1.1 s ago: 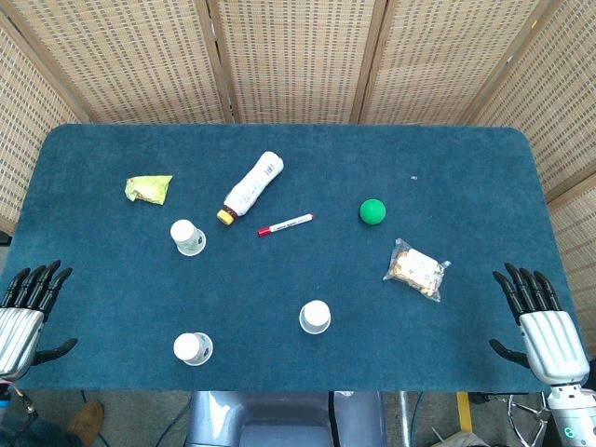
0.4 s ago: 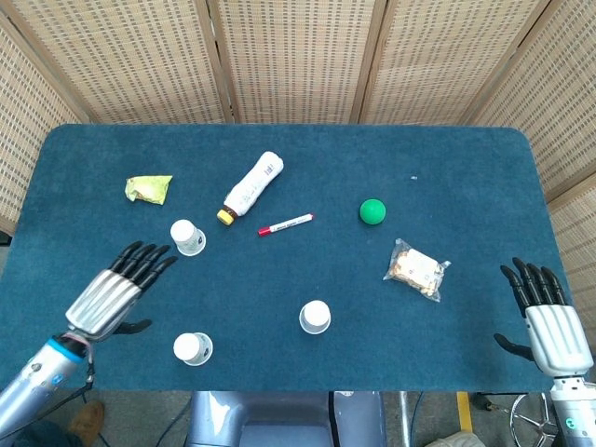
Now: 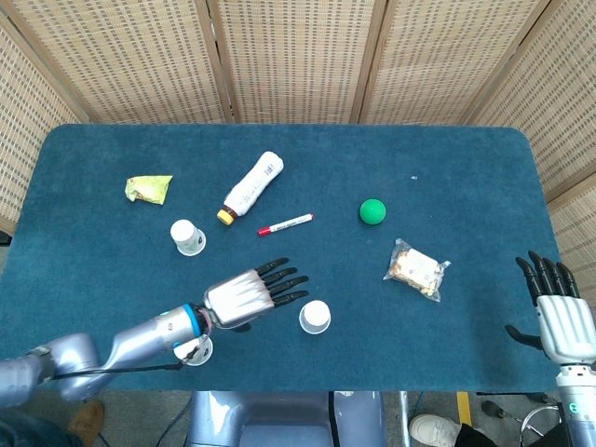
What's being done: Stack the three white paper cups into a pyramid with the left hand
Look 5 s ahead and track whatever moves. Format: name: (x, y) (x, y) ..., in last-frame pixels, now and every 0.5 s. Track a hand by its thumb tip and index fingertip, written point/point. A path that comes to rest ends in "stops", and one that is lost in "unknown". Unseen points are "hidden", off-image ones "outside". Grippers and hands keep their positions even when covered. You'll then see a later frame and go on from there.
white paper cup: (315, 317) (315, 317) (310, 318) (303, 304) (271, 319) (239, 348) (228, 355) stops
left robot hand: (250, 327)/(308, 293) (303, 318)/(343, 301) (315, 322)/(338, 311) (303, 308)/(329, 294) (270, 322)/(297, 305) (238, 349)/(265, 333) (228, 355)/(257, 340) (219, 335)/(251, 307) (199, 286)/(236, 233) (174, 251)/(200, 196) (173, 250)/(191, 210)
right robot hand: (506, 326)/(517, 258) (520, 322)/(538, 254) (522, 321)/(542, 253) (521, 323)/(539, 254) (514, 326)/(529, 257) (509, 328)/(522, 259) (508, 329)/(521, 260) stops

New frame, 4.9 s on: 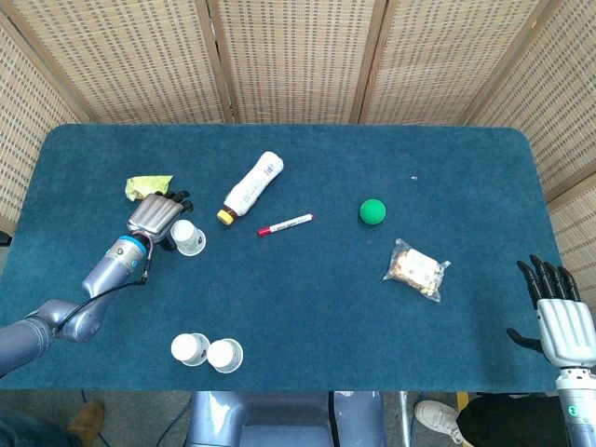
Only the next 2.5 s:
white paper cup: (188, 237) (186, 239) (200, 267) (193, 317) (193, 341) (195, 349)
left robot hand: (173, 250)/(192, 208) (173, 250)/(185, 219) (184, 276)/(199, 246) (172, 325)/(195, 297) (171, 348)/(198, 320) (173, 356)/(207, 327)

